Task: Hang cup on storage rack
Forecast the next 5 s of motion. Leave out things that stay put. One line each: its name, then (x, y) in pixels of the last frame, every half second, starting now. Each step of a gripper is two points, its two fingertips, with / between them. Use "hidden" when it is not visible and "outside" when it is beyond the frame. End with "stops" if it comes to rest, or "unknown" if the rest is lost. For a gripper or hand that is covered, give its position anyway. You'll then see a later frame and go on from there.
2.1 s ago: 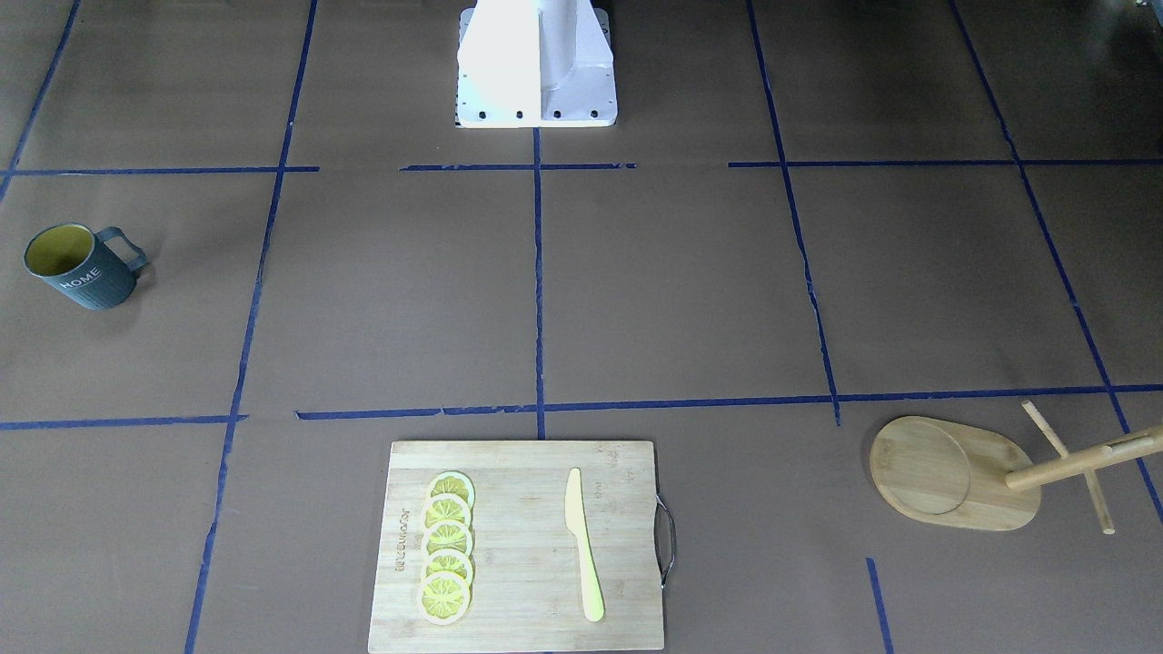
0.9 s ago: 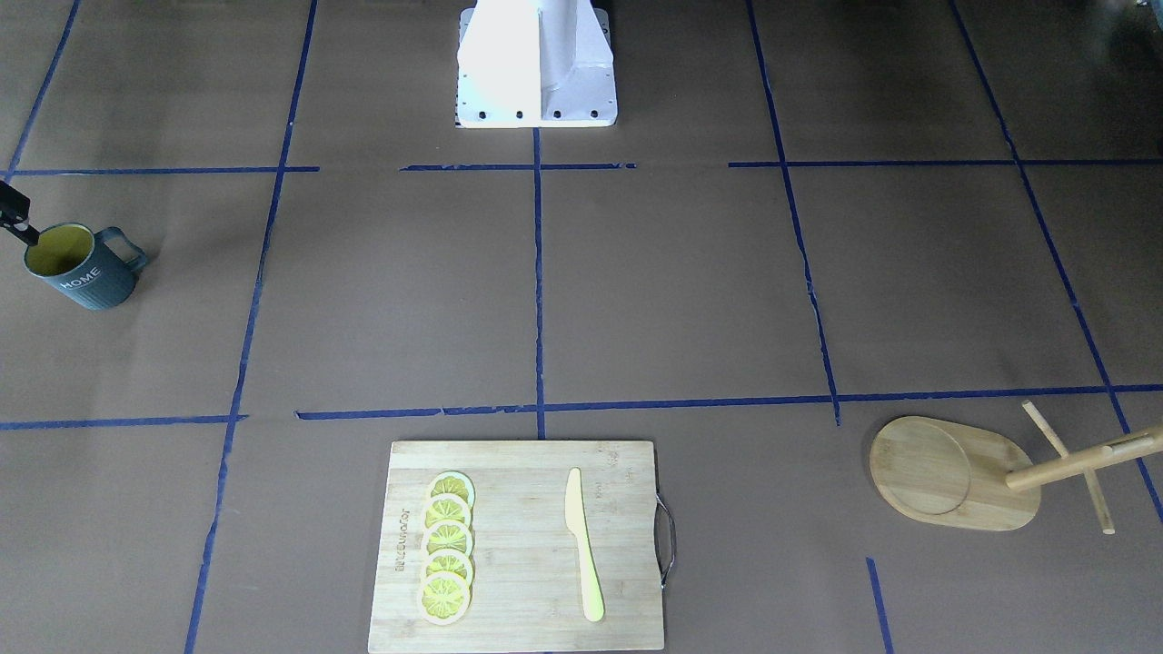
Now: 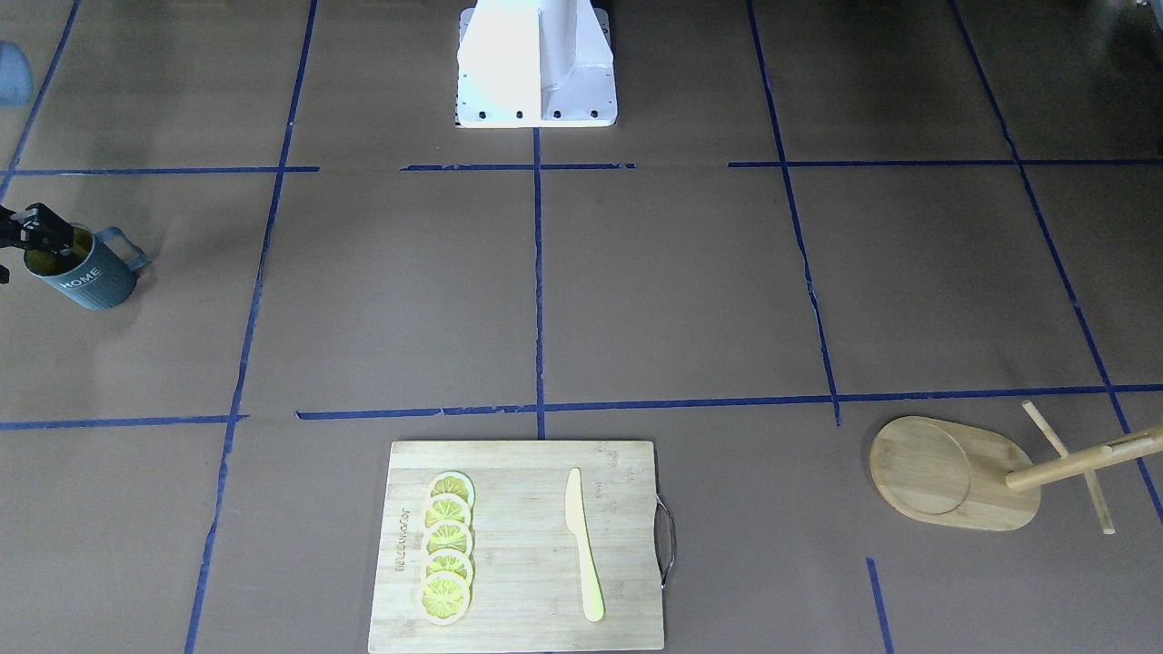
blue mug: (85, 267) (164, 268) (244, 268) (323, 269) (410, 267) (499, 264) (538, 267) stops
robot's right gripper: (73, 262)/(7, 276) (66, 270)/(52, 273) (113, 265)/(110, 266) (283, 288)/(280, 289) (443, 276)/(440, 277) (506, 270)/(503, 270) (517, 281)/(511, 282) (547, 267)/(509, 273) (525, 237)/(452, 247) (333, 307)/(250, 326) (40, 307)/outside

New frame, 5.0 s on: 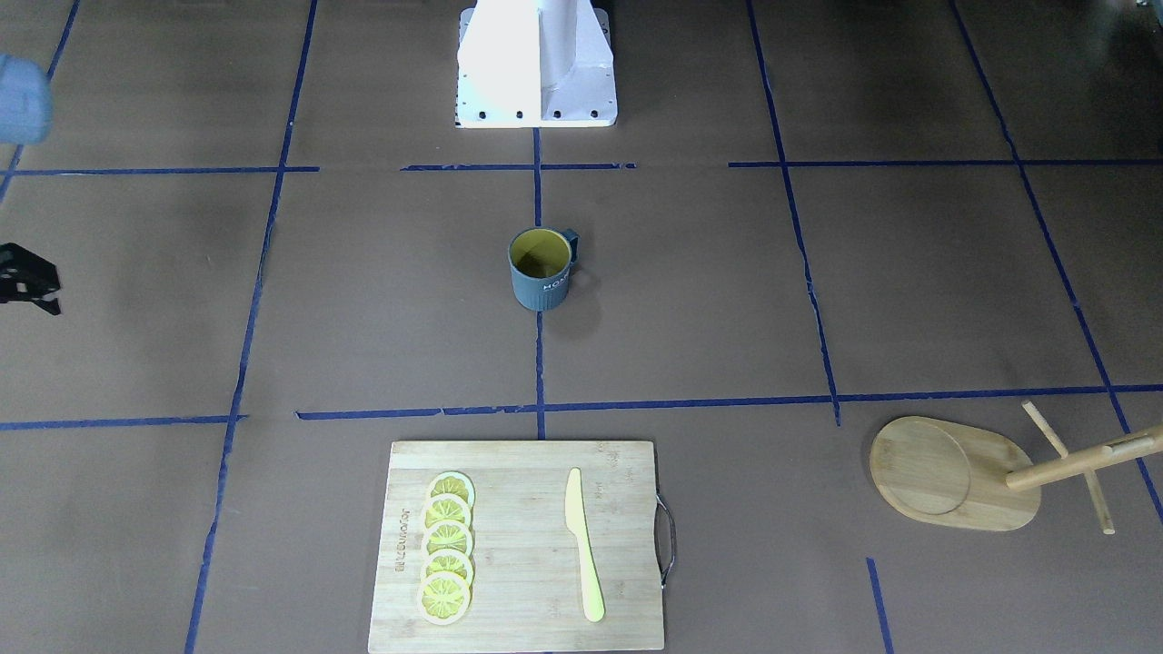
robot's left gripper: outside/(1161, 149) outside/(1161, 156) outside outside/(1157, 177) (1110, 233)/(1041, 193) (922, 267)/(861, 225) (729, 261)/(678, 219) (603, 244)/(562, 203) (589, 258)/(549, 218) (582, 270)/(545, 233) (567, 265)/(546, 244)
robot's right gripper: (54, 309)/outside outside outside outside stops

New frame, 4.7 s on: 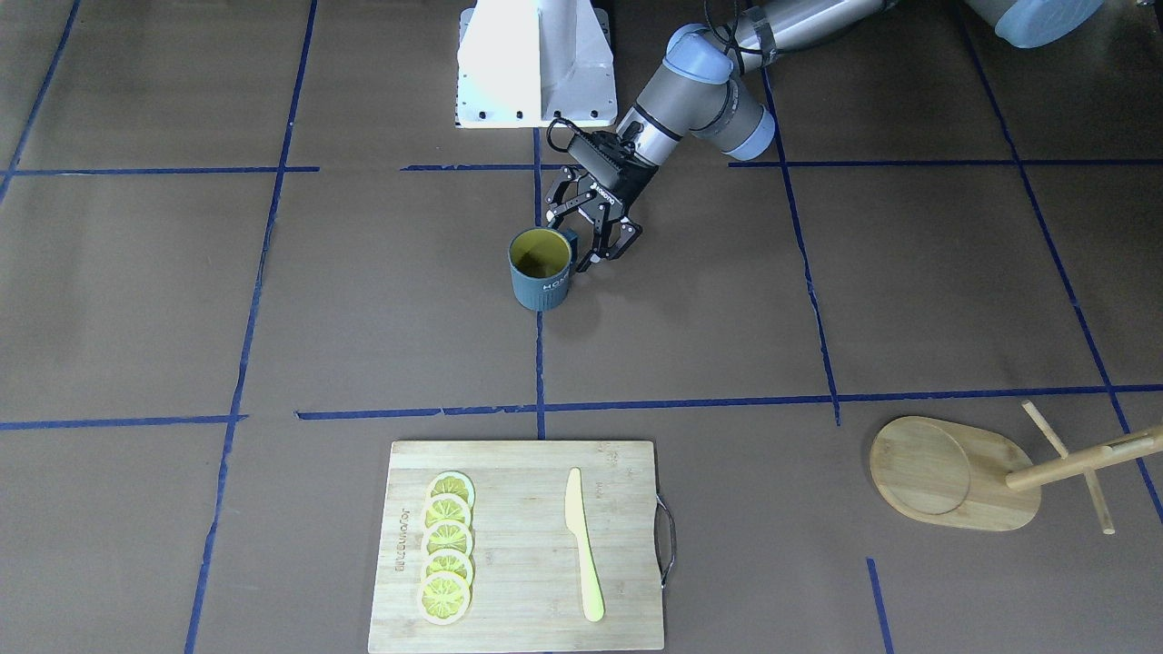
blue mug: (541, 269) (532, 261) (538, 261) (581, 276) (624, 291) (760, 352) (1002, 462) (1068, 471) (1112, 478) stops
robot's left gripper: (579, 270)/(544, 236) (557, 258)/(546, 247) (543, 239)/(534, 228) (544, 222)/(533, 211) (577, 241)/(569, 231) (716, 287)/(726, 283) (974, 409)/(999, 409) (1097, 438)/(1126, 439) (1100, 419)/(1127, 420) (1101, 416)/(1127, 417) (1092, 415)/(1136, 417)

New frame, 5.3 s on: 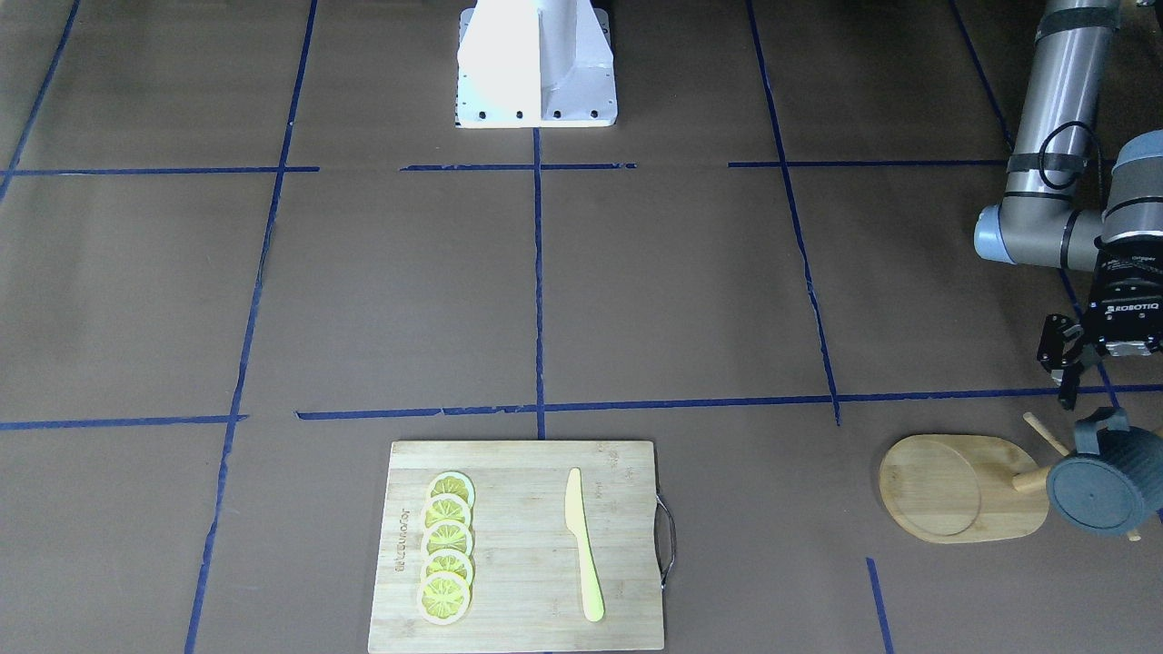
robot's left gripper: (1070, 409)/(1160, 411) (1061, 385)/outside (1043, 295)/(1147, 281) (1024, 216)/(1083, 176) (1067, 236)/(1044, 187) outside/(1137, 256) outside outside outside outside/(1148, 216) outside/(1122, 205)

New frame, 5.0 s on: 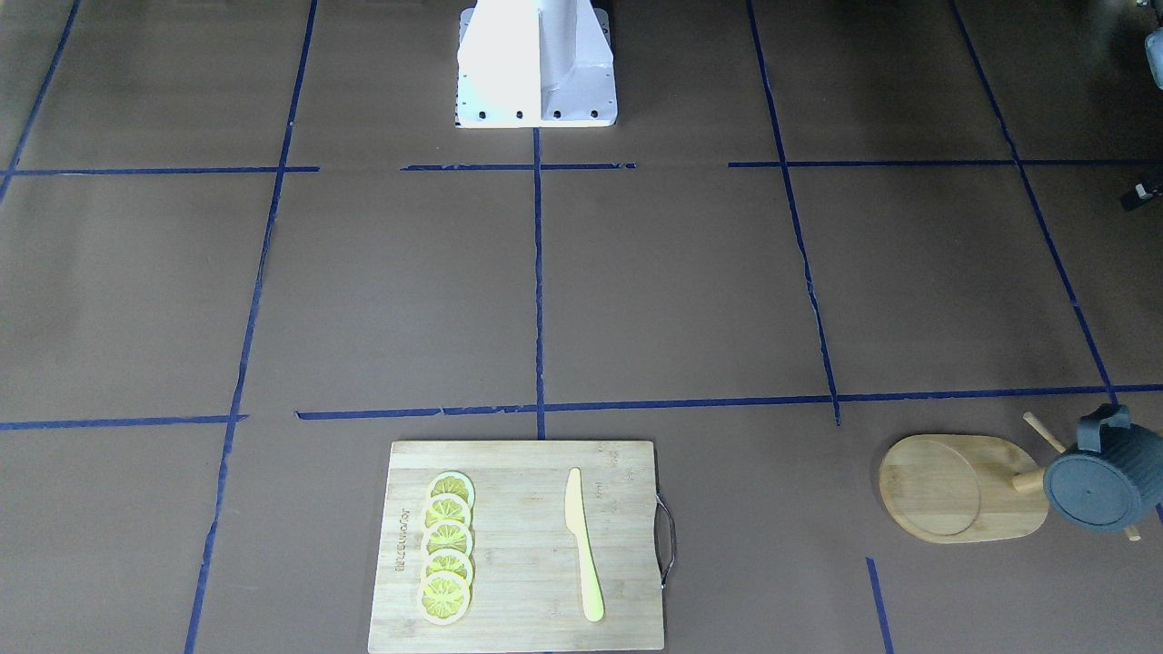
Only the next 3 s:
robot's left gripper: outside/(1122, 206) outside/(1130, 202) outside/(1152, 191) outside outside outside outside

